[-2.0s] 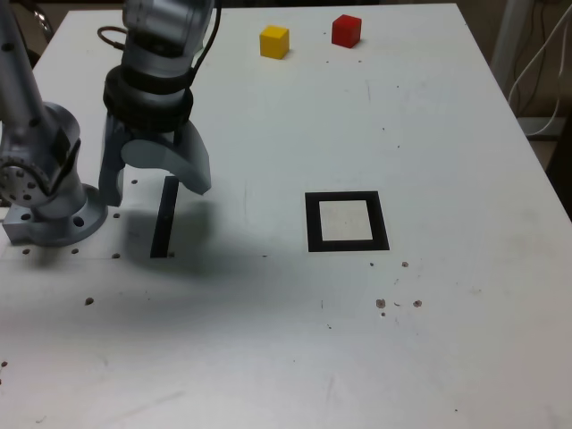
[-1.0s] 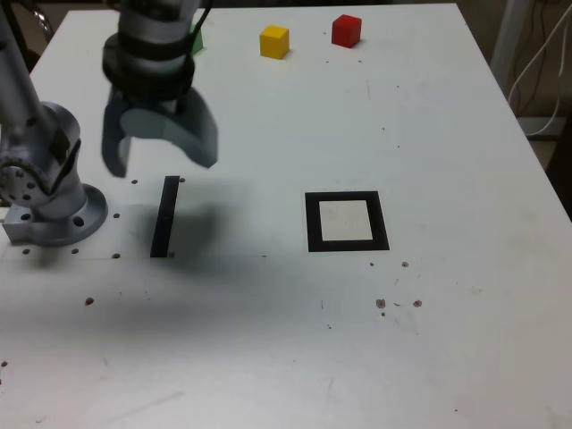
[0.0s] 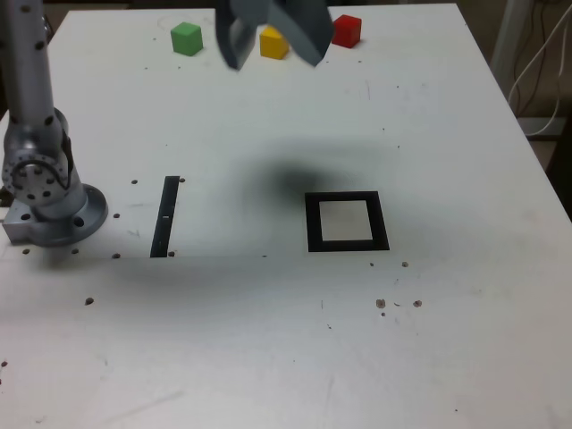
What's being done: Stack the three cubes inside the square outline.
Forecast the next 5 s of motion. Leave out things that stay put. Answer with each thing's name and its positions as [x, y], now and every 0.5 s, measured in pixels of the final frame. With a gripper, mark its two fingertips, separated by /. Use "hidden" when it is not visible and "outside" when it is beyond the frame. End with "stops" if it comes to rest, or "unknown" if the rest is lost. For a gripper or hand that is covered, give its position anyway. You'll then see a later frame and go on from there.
red cube: [346, 31] [346, 31] [346, 31] [346, 31] [346, 31] [346, 31] [346, 31] [346, 33] [341, 36] [351, 0] [340, 17]
gripper: [320, 86]/[245, 61] [361, 17]/outside outside [363, 5]/outside [367, 32]/[320, 8] [368, 40]/[324, 17] [364, 40]/[331, 25] [363, 44]/[341, 37] [348, 42]/[339, 40] [360, 0]/outside [345, 30]/[332, 26]

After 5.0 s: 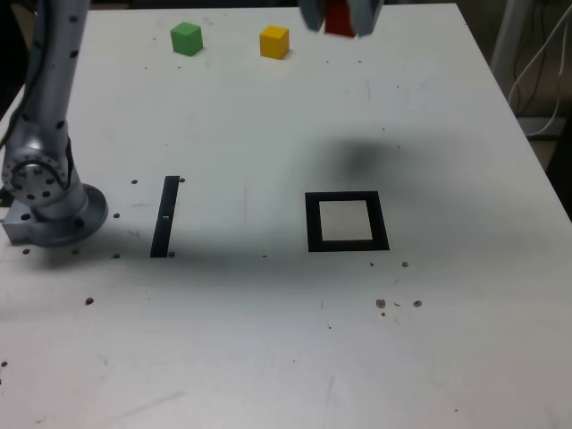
red cube: [340, 17] [310, 139] [341, 200] [337, 199] [342, 201] [347, 206] stops
gripper: [345, 30]/[332, 26] [311, 154]/[297, 150] [340, 218]/[325, 217] [338, 213]/[324, 213] [366, 214]/[330, 214] [405, 219]/[330, 216] [423, 134]/[338, 129] [382, 43]/[307, 39] [300, 2]/outside [290, 25]/[236, 6] [293, 39]/[249, 22]

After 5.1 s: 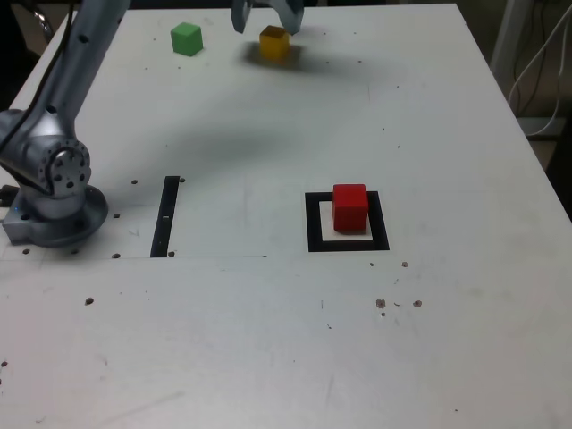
yellow cube: [274, 42] [274, 42] [271, 44] [297, 50] [322, 56] [343, 87] [347, 137] [340, 156] [342, 170] [351, 180] [351, 180]
gripper: [292, 42]/[249, 25] [287, 46]/[258, 36] [281, 53]/[266, 49] [294, 29]/[282, 26] [326, 44]/[313, 41] [349, 99]/[336, 96] [341, 150]/[328, 147] [333, 171]/[319, 169] [339, 187]/[325, 184] [354, 194]/[331, 190] [370, 196]/[329, 188]

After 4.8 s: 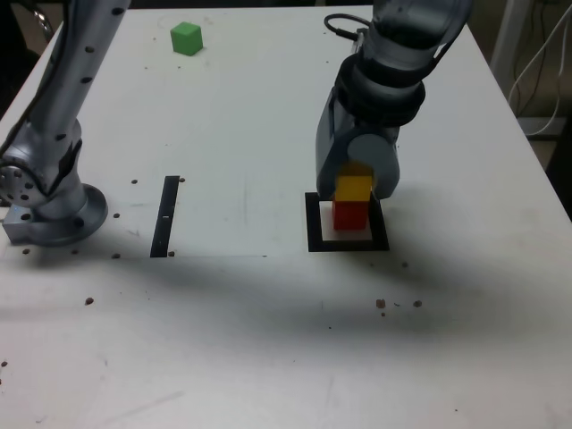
green cube: [187, 38] [187, 38] [187, 38] [187, 38] [187, 38] [187, 38] [187, 38] [187, 38] [187, 39] [193, 38] [206, 31]
gripper: [369, 194]/[334, 187] [387, 201]/[327, 188] [394, 165]/[317, 149] [331, 64]/[259, 49] [268, 23]/[205, 7] [225, 5]/outside [210, 24]/[160, 5] [208, 44]/[162, 21] [211, 49]/[177, 35] [205, 44]/[184, 38] [211, 33]/[204, 32]

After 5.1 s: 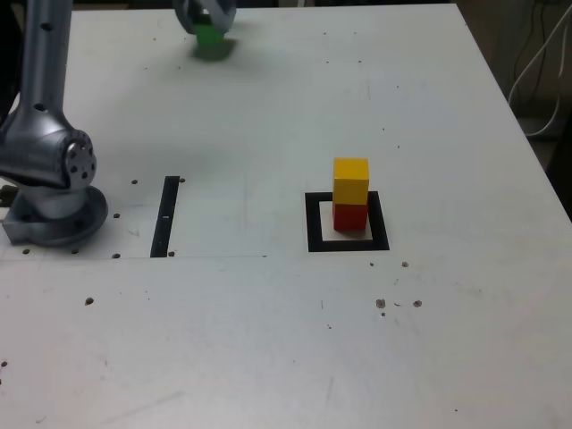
green cube: [208, 30] [242, 13] [279, 27] [306, 55] [325, 92] [339, 127] [348, 139] [347, 145] [347, 151] [349, 151] [353, 153]
gripper: [215, 27]/[208, 26] [247, 12]/[239, 11] [283, 27]/[273, 25] [307, 56]/[295, 55] [326, 92]/[314, 91] [340, 126]/[328, 124] [351, 139]/[337, 136] [359, 150]/[337, 146] [366, 156]/[335, 150] [379, 159]/[337, 150] [391, 163]/[341, 152]

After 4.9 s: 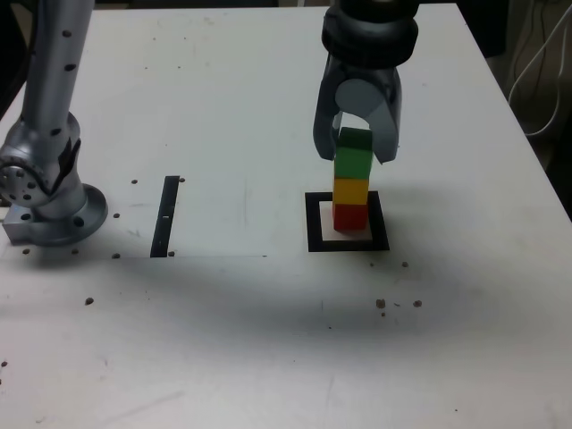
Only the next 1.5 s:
gripper: [388, 162]/[341, 152] [393, 166]/[333, 151] [416, 132]/[331, 116] [318, 108]/[233, 87]

